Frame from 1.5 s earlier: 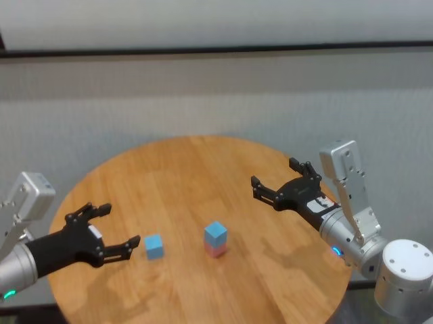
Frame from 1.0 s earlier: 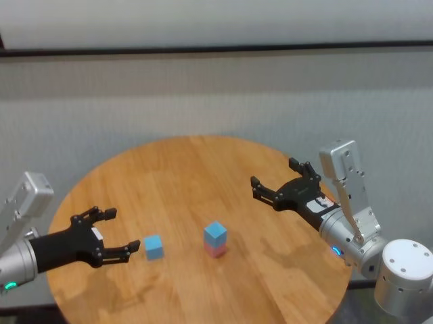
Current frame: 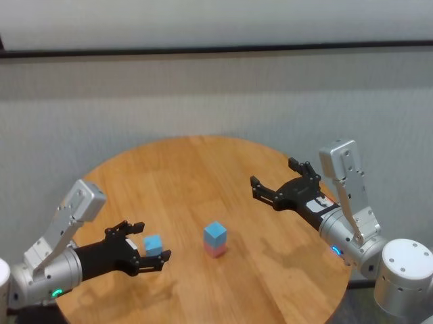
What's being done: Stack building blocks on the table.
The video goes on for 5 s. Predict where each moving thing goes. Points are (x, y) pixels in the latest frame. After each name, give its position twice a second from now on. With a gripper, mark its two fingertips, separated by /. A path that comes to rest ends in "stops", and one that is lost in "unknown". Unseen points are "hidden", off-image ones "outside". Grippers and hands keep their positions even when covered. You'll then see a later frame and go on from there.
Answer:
light blue cube: (154, 247) (154, 247) (154, 247) (154, 247) (154, 247) (154, 247) (154, 247) (154, 247) (154, 247) (154, 247) (169, 234)
robot's left gripper: (140, 219)/(165, 245) (139, 224)/(164, 247) (142, 226)/(168, 249) (145, 228)/(171, 250) (146, 231)/(172, 254) (148, 232)/(173, 255) (149, 230)/(175, 252) (151, 230)/(175, 250) (153, 233)/(171, 248) (154, 232)/(168, 243) (159, 214)/(173, 227)

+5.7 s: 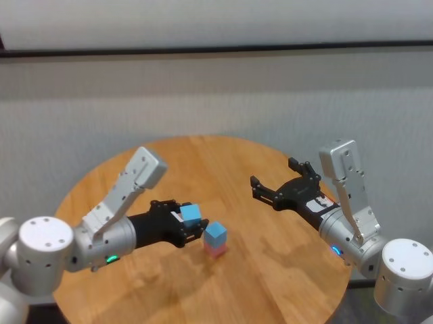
light blue cube: (191, 216) (208, 215) (212, 217) (211, 217) (215, 220) (219, 222) stops
robot's left gripper: (191, 201)/(205, 215) (209, 201)/(223, 215) (212, 203)/(226, 217) (212, 203)/(226, 217) (217, 205)/(231, 219) (220, 208)/(234, 222) (221, 209)/(235, 223) (220, 209)/(234, 223) (218, 207)/(234, 222) (215, 198)/(237, 219) (201, 174)/(230, 197)

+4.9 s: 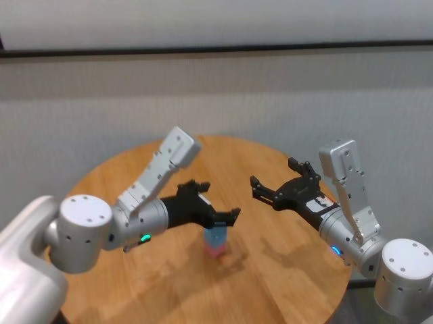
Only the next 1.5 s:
robot's left gripper: (206, 180)/(234, 204) (167, 155)/(198, 178) (138, 153)/(170, 175) (139, 154)/(171, 176)

